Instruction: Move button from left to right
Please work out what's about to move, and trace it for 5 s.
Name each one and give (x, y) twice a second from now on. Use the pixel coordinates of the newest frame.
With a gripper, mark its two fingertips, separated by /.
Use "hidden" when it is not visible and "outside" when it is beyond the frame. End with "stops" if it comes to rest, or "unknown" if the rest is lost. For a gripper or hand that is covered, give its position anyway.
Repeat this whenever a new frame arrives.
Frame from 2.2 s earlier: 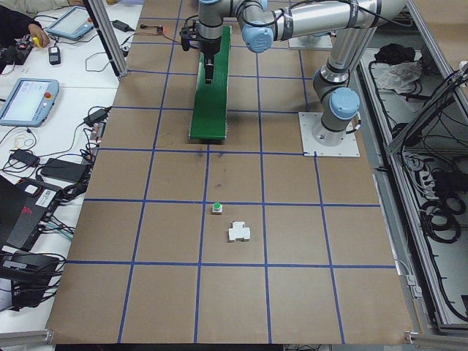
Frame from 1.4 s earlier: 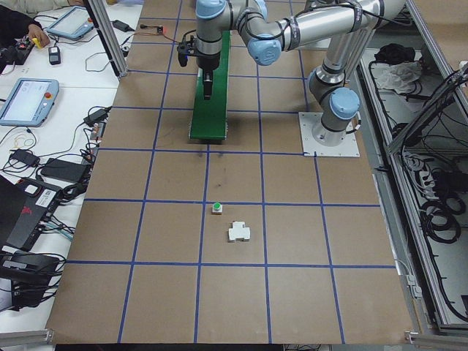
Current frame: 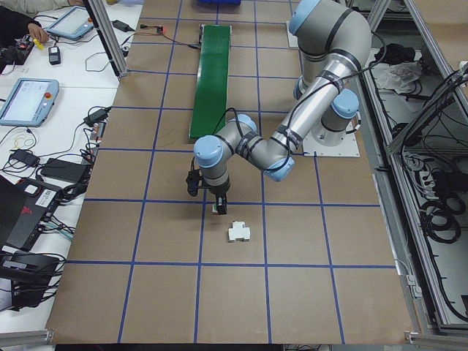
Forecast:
green push button: (217, 208) (217, 208) (217, 208) (217, 208) (217, 208) (213, 200) (199, 172) (194, 150) (195, 135) (196, 121) (201, 123)
robot's left gripper: (224, 210)/(223, 189) (227, 218)/(225, 197) (221, 220)/(220, 200) (218, 217)/(217, 202) (218, 209)/(218, 209) (218, 204)/(218, 204) (204, 176)/(204, 176) (192, 140)/(192, 140) (191, 121)/(191, 121) (200, 123)/(200, 123) (204, 126)/(204, 126)

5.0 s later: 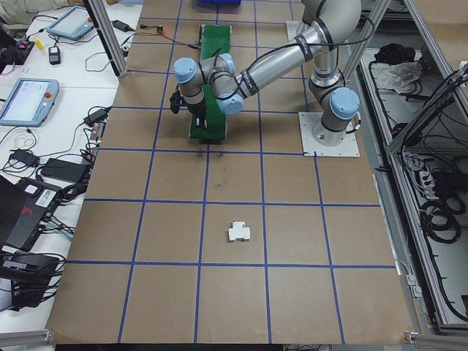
green push button: (200, 123) (203, 121) (206, 119) (208, 115) (209, 105) (210, 94) (212, 85) hidden hidden hidden hidden
robot's left gripper: (204, 125)/(204, 125) (206, 129)/(207, 124) (209, 132)/(209, 117) (209, 120)/(209, 104) (221, 97)/(218, 81) (218, 86)/(214, 69) (214, 82)/(210, 66) stops
robot's right gripper: outside outside outside outside outside outside (209, 1)/outside (204, 22)/(202, 15) (203, 40)/(202, 34) (207, 51)/(207, 45) (212, 54)/(212, 50)

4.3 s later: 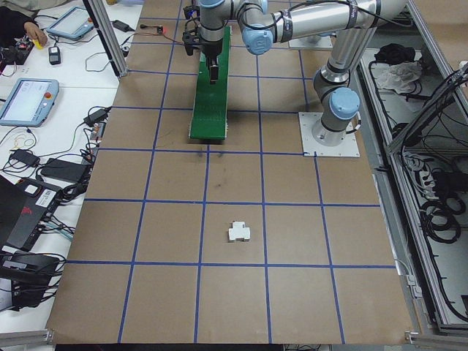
robot's right gripper: (206, 49)/(206, 43) (210, 54)/(210, 48) (217, 51)/(217, 51) (214, 43)/(214, 43) (206, 18)/(206, 18) outside outside outside outside outside outside

